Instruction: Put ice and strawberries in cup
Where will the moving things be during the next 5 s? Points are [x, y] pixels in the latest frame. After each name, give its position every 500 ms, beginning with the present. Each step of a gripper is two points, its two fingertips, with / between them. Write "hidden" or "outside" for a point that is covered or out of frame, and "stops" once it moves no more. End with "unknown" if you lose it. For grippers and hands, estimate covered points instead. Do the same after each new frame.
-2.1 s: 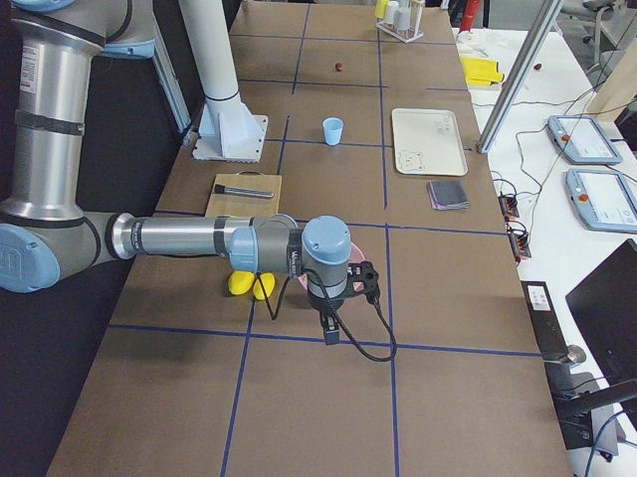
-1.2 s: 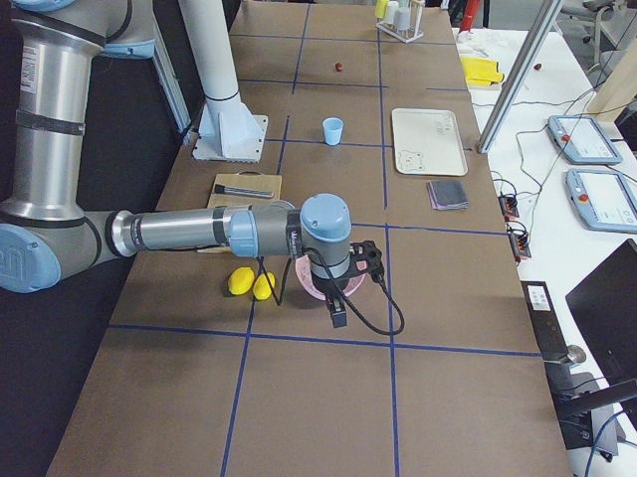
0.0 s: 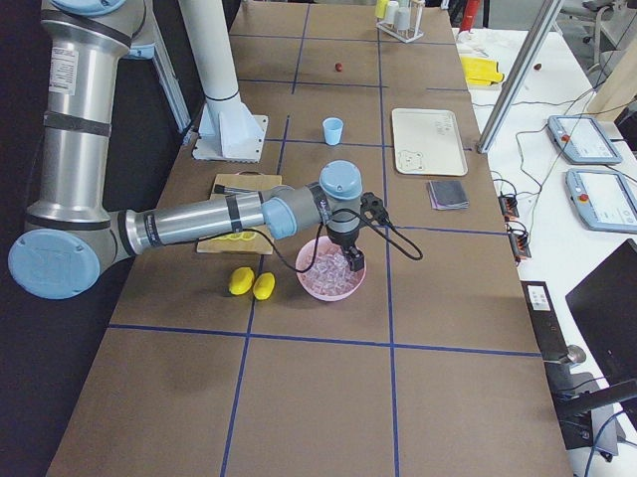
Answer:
clear ice cube: [344, 260] [344, 260] [344, 260] [344, 260] [344, 260] [344, 260] [350, 254] [362, 239] [358, 202] [349, 158] [340, 115]
robot's right gripper: [336, 242]/[353, 267] [334, 243]/[353, 263] [332, 247]/[351, 266] [335, 248]/[353, 266] [334, 251]/[349, 267] [332, 253]/[346, 268] [339, 256]/[343, 261] [356, 236]/[358, 242] [368, 185]/[369, 191] [355, 136]/[355, 140] [339, 114]/[339, 117]

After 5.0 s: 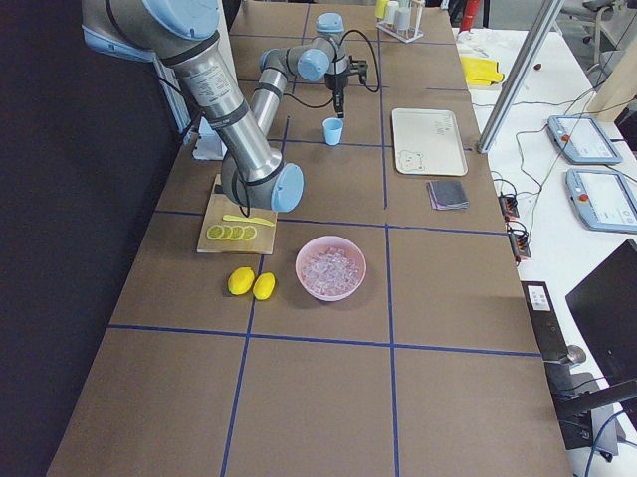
robot's right gripper: [339, 114]/[339, 117] [332, 115]/[332, 119] [332, 112]/[332, 120] [342, 114]/[344, 130] [356, 150]/[364, 168] [351, 199]/[361, 221] [341, 233]/[347, 258] [340, 247]/[343, 271] [340, 255]/[341, 277] [333, 264]/[334, 285] [329, 264]/[329, 283]

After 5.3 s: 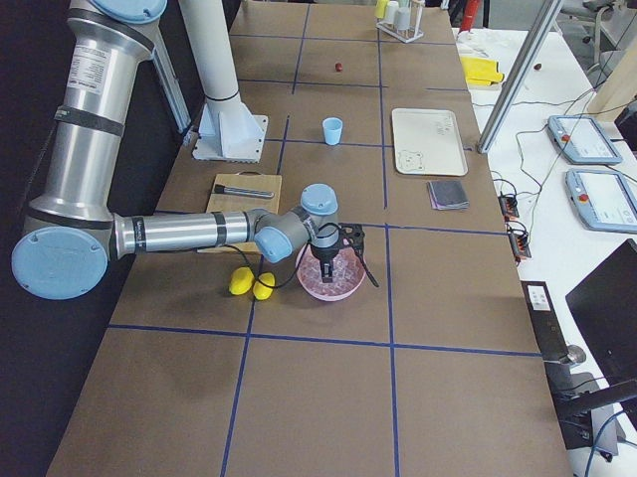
clear ice cube: [333, 278] [339, 271] [347, 256] [357, 222] [353, 181] [349, 141] hidden hidden hidden hidden hidden
robot's right gripper: [328, 265]/[329, 283] [329, 271]/[329, 278] [339, 259]/[339, 265] [353, 223]/[354, 229] [357, 177]/[358, 183] [346, 137]/[347, 142] [333, 118]/[333, 122] [327, 119]/[327, 122] [324, 116]/[325, 124] [334, 114]/[336, 128] [347, 135]/[354, 151]

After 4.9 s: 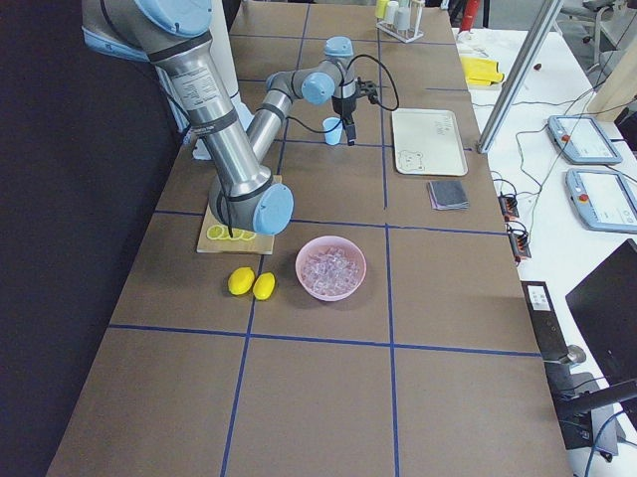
clear ice cube: [322, 276] [322, 276] [322, 276] [322, 276] [322, 276] [322, 276] [322, 276] [322, 273] [331, 253] [348, 218] [366, 183]
robot's right gripper: [345, 127]/[350, 143] [352, 161]/[362, 179] [343, 203]/[354, 226] [334, 241]/[342, 266] [333, 251]/[339, 275] [322, 253]/[327, 274] [319, 258]/[323, 277] [319, 265]/[322, 275] [324, 256]/[326, 265] [352, 219]/[355, 227] [362, 163]/[364, 169]

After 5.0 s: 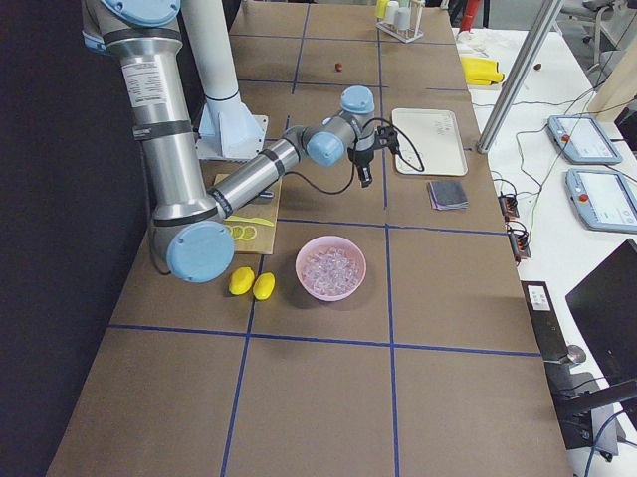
clear ice cube: [366, 183] [354, 158] [341, 134] [334, 121] hidden hidden hidden hidden hidden hidden hidden
robot's left gripper: outside/[347, 1] outside/[348, 2] outside/[348, 2] outside/[348, 3] outside/[348, 2] outside/[349, 2] outside outside outside/[365, 3] [362, 16]/[360, 24] [346, 45]/[345, 55]
robot's right gripper: [362, 163]/[364, 170] [348, 120]/[349, 125] [336, 116]/[336, 121] [333, 116]/[334, 122] [342, 106]/[344, 121] [383, 136]/[391, 153] [397, 201]/[412, 225] [362, 282]/[375, 315] [330, 314]/[335, 352] stops

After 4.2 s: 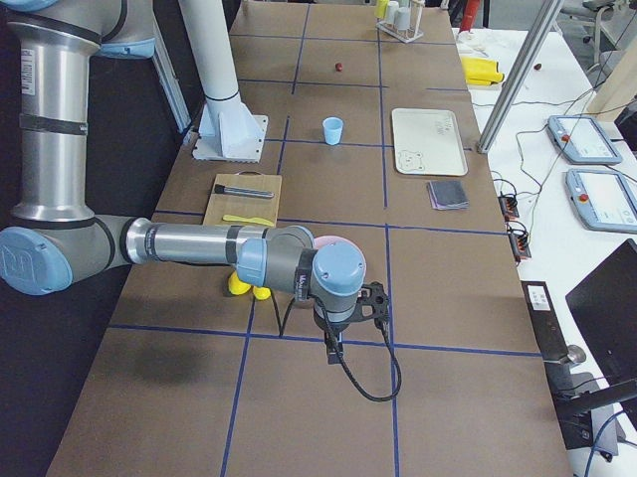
red strawberry: [338, 67] [338, 67] [338, 67] [338, 67] [338, 67] [337, 64] [336, 62] [335, 60] [341, 62] [336, 76] [334, 94]
robot's left gripper: [370, 2]/[366, 8] [357, 26]/[355, 35] [343, 51]/[341, 61] [341, 60]/[340, 69] [339, 62]/[338, 71] [338, 67]/[338, 71] [336, 66]/[335, 69] [336, 62]/[335, 65] [342, 64]/[341, 68] [335, 78]/[335, 82] [334, 104]/[334, 108]

